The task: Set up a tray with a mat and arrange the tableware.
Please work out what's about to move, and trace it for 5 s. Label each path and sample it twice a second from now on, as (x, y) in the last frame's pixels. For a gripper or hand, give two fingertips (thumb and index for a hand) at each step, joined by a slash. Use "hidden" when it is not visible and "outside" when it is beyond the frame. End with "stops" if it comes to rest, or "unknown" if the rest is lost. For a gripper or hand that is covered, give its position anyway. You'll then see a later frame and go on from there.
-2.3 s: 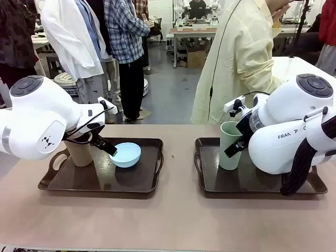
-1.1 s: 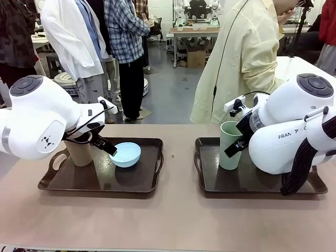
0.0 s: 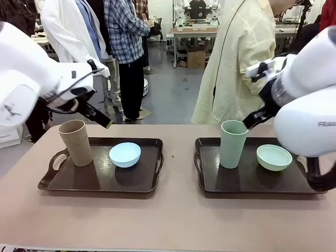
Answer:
pinkish beige cloth mat: hidden (291, 52) (280, 65) (265, 77) (248, 86) (204, 91) (151, 93) (134, 101) (117, 109) (108, 111) (105, 112)
hand on the left: outside (294, 49)/(297, 54) (281, 62)/(285, 67) (261, 74)/(265, 81) (236, 80)/(238, 88) (189, 83)/(187, 91) (144, 81)/(140, 86) (126, 90)/(122, 94) (108, 97)/(103, 101) (93, 102)/(88, 105) (87, 104)/(83, 107)
hand on the right: outside outside outside (261, 69)/(264, 72) (253, 77)/(255, 80) (211, 83)/(215, 87) (162, 88)/(165, 94) (144, 97)/(147, 102) (128, 104)/(133, 109) (125, 107)/(130, 111) (123, 107)/(129, 111)
robot's left gripper: (109, 125)/(90, 112) (91, 127)/(71, 118) (72, 103)/(56, 110) (33, 102)/(21, 118) (24, 120)/(11, 136) stops
robot's right gripper: (273, 116)/(248, 127) (290, 134)/(261, 143) (331, 129)/(308, 121) outside outside outside stops

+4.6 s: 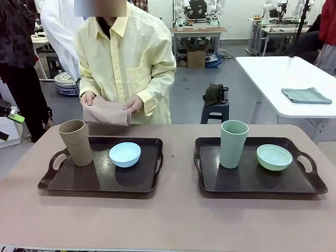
pinkish beige cloth mat: (107, 112) (105, 112) (109, 110) (112, 109) (124, 106) (123, 109) (126, 108) (127, 107) (125, 105) (122, 101) (115, 90)
hand on the left: (90, 104)/(86, 107) (87, 104)/(82, 107) (91, 102)/(86, 105) (95, 100)/(90, 103) (110, 109)/(108, 115) (117, 93)/(116, 98) (118, 93)/(115, 98) (115, 92)/(110, 96) (106, 89)/(101, 93) (96, 82)/(91, 85) (88, 60)/(83, 62)
hand on the right: (124, 108)/(130, 112) (123, 107)/(129, 110) (126, 102)/(132, 107) (129, 98)/(134, 103) (136, 88)/(138, 93) (127, 89)/(129, 94) (123, 91)/(127, 95) (125, 91)/(131, 95) (137, 87)/(142, 91) (145, 86)/(149, 92) (136, 101)/(140, 106)
robot's left gripper: (23, 122)/(9, 138) (23, 122)/(9, 138) (23, 122)/(9, 138) (23, 122)/(9, 138) (24, 120)/(10, 135) (7, 101)/outside (17, 79)/(6, 70) (16, 80)/(15, 68) (16, 80)/(14, 67) (21, 81)/(29, 63) (32, 112)/(47, 97)
robot's right gripper: outside outside outside outside outside (304, 96)/(286, 91) (222, 88)/(205, 93) (205, 100)/(188, 104) (202, 102)/(185, 106) (161, 126)/(143, 129) (154, 136)/(132, 138)

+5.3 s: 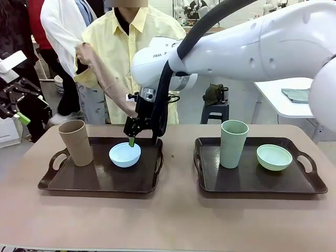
pinkish beige cloth mat: (111, 84) (119, 89) (124, 89) (126, 87) (122, 92) (118, 93) (120, 94) (120, 95) (120, 97) (124, 101) (127, 104)
hand on the left: (83, 46)/(79, 49) (107, 49)/(108, 53) (116, 51)/(118, 56) (116, 64)/(116, 69) (109, 62)/(111, 68) (112, 60)/(109, 67) (115, 62)/(111, 68) (116, 65)/(113, 70) (117, 69)/(116, 74) (114, 72)/(112, 78) (105, 75)/(100, 79)
hand on the right: (131, 110)/(134, 115) outside (125, 52)/(119, 58) (126, 45)/(124, 48) (128, 63)/(130, 68) (120, 62)/(117, 67) (119, 62)/(114, 67) (121, 66)/(115, 71) (122, 70)/(117, 76) outside (150, 78)/(153, 83)
robot's left gripper: (30, 123)/(47, 108) (30, 125)/(47, 111) (30, 134)/(46, 120) (35, 150)/(53, 136) (38, 148)/(55, 134) (39, 147)/(57, 134) (50, 143)/(64, 130) (60, 142)/(73, 129) (69, 146)/(81, 132) (74, 150)/(87, 136) (79, 152)/(92, 139)
robot's right gripper: (153, 143)/(131, 146) (152, 143)/(131, 145) (157, 143)/(135, 146) (153, 143)/(131, 148) (153, 146)/(130, 149) (153, 145)/(131, 149) (157, 147)/(134, 149) (156, 148)/(134, 150) (155, 150)/(132, 152) (151, 152)/(129, 154) (150, 152)/(128, 154)

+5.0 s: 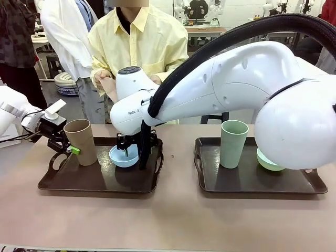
tall brown cup: (82, 142) (84, 141) (84, 141) (84, 141) (77, 135) (56, 114) (40, 98) stops
light blue bowl: (125, 154) (125, 154) (124, 153) (123, 152) (122, 147) (118, 126) (114, 111) stops
pinkish beige cloth mat: (127, 104) (129, 106) (132, 98) (135, 89) (137, 82) (133, 90) (126, 92) (121, 97) (117, 117) (106, 138) (98, 159)
hand on the left: (105, 75)/(100, 79) (90, 71)/(85, 75) (89, 57)/(87, 62) (89, 44)/(89, 49) (94, 36)/(94, 40) (91, 45)/(91, 50) (75, 51)/(76, 54) (69, 61)/(70, 65) (66, 106)/(64, 111) (48, 139)/(42, 142) (23, 170)/(16, 168)
hand on the right: (150, 78)/(153, 83) outside outside (175, 54)/(174, 58) (177, 46)/(174, 50) (170, 53)/(168, 58) (175, 66)/(173, 71) (172, 76)/(170, 81) (162, 113)/(162, 121) (156, 135)/(157, 141) (154, 165)/(157, 170)
robot's left gripper: (79, 152)/(92, 139) (83, 152)/(94, 141) (90, 148)/(92, 146) (87, 150)/(93, 144) (78, 148)/(89, 137) (53, 126)/(67, 112) (41, 115)/(57, 99) stops
robot's right gripper: (150, 152)/(128, 154) (147, 153)/(131, 155) (140, 154)/(135, 154) (138, 151)/(136, 151) (138, 148)/(136, 148) (136, 120)/(134, 120) (132, 111)/(130, 111) stops

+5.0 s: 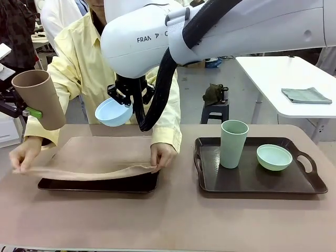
tall brown cup: (40, 99) (40, 99) (40, 99) (40, 99) (40, 99) (40, 99) (43, 103) (54, 116) (63, 128) (68, 135) (71, 140)
light blue bowl: (114, 112) (114, 112) (114, 112) (114, 112) (114, 112) (114, 112) (116, 119) (117, 132) (119, 144) (121, 151) (121, 153)
pinkish beige cloth mat: (98, 159) (101, 173) (101, 173) (102, 170) stops
hand on the left: (23, 170)/(16, 168) (36, 172)/(27, 178) (71, 141)/(64, 144) (90, 123)/(85, 126) (102, 111)/(99, 114) outside outside outside outside outside outside
hand on the right: (154, 165)/(157, 170) (155, 164)/(163, 176) (156, 139)/(164, 144) (161, 123)/(165, 128) (171, 118)/(171, 122) outside outside outside outside outside outside
robot's left gripper: (43, 116)/(58, 100) (43, 116)/(58, 100) (43, 116)/(58, 100) (43, 116)/(58, 100) (43, 116)/(58, 100) (43, 116)/(58, 100) (43, 116)/(59, 101) (55, 133)/(70, 118) (64, 141)/(76, 128) (69, 148)/(81, 135) (72, 157)/(85, 142)
robot's right gripper: (133, 112)/(131, 112) (133, 112)/(131, 112) (133, 111)/(131, 112) (133, 112)/(131, 112) (133, 112)/(130, 112) (133, 112)/(130, 112) (134, 115)/(132, 115) (134, 136)/(132, 136) (135, 147)/(133, 146) (135, 153)/(133, 153) (137, 156)/(135, 156)

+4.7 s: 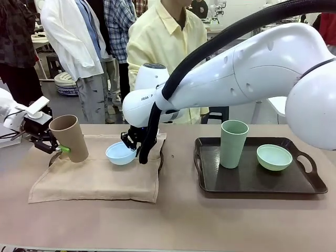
tall brown cup: (70, 138) (72, 141) (75, 144) stops
blue-green cloth mat: hidden hidden hidden hidden (306, 96) (306, 96) (309, 94) (311, 82) (303, 79) (287, 87) (273, 93)
hand on the left: outside outside outside outside (298, 97)/(295, 104) (316, 99)/(312, 104) (316, 96)/(315, 100) (319, 83)/(319, 87) (308, 77)/(311, 82) (283, 81)/(287, 88) (261, 86)/(264, 93)
hand on the right: outside outside outside outside outside (297, 84)/(299, 77) (301, 83)/(305, 86) (302, 72)/(307, 75) (295, 69)/(300, 71) (284, 76)/(288, 79) (276, 83)/(280, 86)
robot's left gripper: (70, 152)/(82, 138) (73, 158)/(86, 143) (72, 158)/(85, 143) (68, 157)/(80, 144) (45, 149)/(58, 137) (25, 129)/(36, 118) (64, 100)/(56, 89) (69, 97)/(58, 85) stops
robot's right gripper: (136, 155)/(134, 155) (140, 156)/(131, 155) (145, 154)/(127, 151) (148, 149)/(129, 146) (157, 145)/(138, 143) (184, 126)/(162, 126) (205, 101)/(180, 101) (207, 100)/(182, 100) stops

